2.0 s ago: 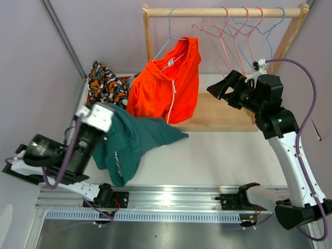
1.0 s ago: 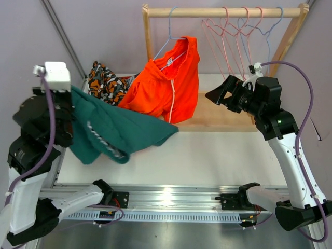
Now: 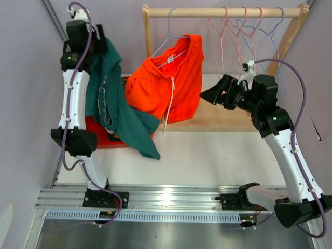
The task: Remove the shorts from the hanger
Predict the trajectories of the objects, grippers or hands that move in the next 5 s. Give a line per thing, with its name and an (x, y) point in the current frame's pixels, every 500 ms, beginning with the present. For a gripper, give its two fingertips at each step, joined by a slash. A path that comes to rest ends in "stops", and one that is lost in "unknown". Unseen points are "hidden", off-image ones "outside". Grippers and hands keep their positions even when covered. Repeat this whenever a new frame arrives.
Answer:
teal shorts: (117, 104) (124, 109) stops
orange shorts: (168, 85) (169, 85) (169, 85) (169, 85) (169, 85) (168, 85) (168, 85) (169, 84) (173, 78) (185, 80) (196, 79)
light blue wire hanger: (171, 44) (171, 44) (171, 44) (171, 44) (171, 44) (170, 44) (170, 44) (169, 43) (176, 38) (194, 35) (208, 37)
robot's left gripper: (86, 46)/(102, 43) (86, 67)/(107, 64) (88, 98)/(110, 96) (94, 101)/(115, 100) (98, 103)/(118, 103) (99, 103)/(119, 103) (100, 103)/(121, 103) (102, 104)/(122, 105) (125, 106)/(143, 115) (145, 102)/(160, 117) (171, 102)/(182, 116)
robot's right gripper: (201, 94)/(213, 99) (166, 58)/(179, 58) (148, 56)/(162, 59) (136, 59)/(150, 60) (150, 55)/(164, 57) (153, 39)/(166, 42) (154, 48)/(166, 51) (158, 47)/(159, 47) (168, 48)/(168, 48) (188, 42)/(188, 42) (202, 43)/(202, 43)

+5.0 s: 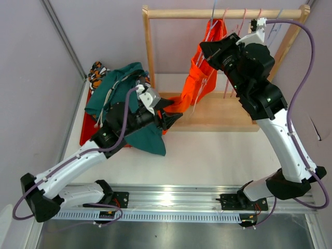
orange shorts: (197, 79) (203, 87) (202, 111) (199, 115) (181, 123) (161, 128) (129, 110) (117, 88) (118, 97) (123, 100) (121, 99)
light blue wire hanger: (209, 37) (218, 39) (212, 54) (208, 64) (200, 70) (197, 49) (202, 58) (196, 52) (206, 55) (200, 51) (200, 54)
robot's left gripper: (175, 103)/(182, 113) (182, 114)/(182, 114) (183, 162)/(183, 162) (189, 135)/(189, 135) (175, 103)/(175, 103) (134, 102)/(134, 102) (105, 63)/(105, 63) (73, 17)/(73, 17) (94, 45)/(95, 45) (87, 70)/(110, 67) (89, 118)/(110, 115)
robot's right gripper: (204, 43)/(204, 43) (213, 44)/(213, 44) (214, 46)/(214, 46) (207, 61)/(207, 61) (204, 63)/(204, 63) (195, 45)/(195, 45) (199, 55)/(200, 66) (205, 81)/(210, 94) (216, 99)/(223, 108) (219, 104)/(230, 112) (240, 127)/(255, 130)

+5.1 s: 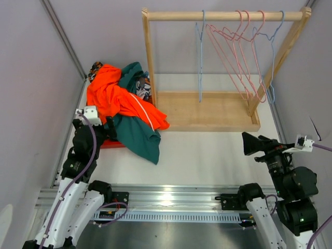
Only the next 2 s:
robot's left gripper: (91, 124)/(112, 122) (96, 126)/(115, 124) (102, 127)/(120, 126) (105, 122)/(123, 123) (105, 122)/(122, 122)
robot's right gripper: (244, 131)/(260, 135) (238, 134)/(253, 138) (231, 132)/(246, 135) (223, 123)/(238, 126) (221, 113)/(238, 117)

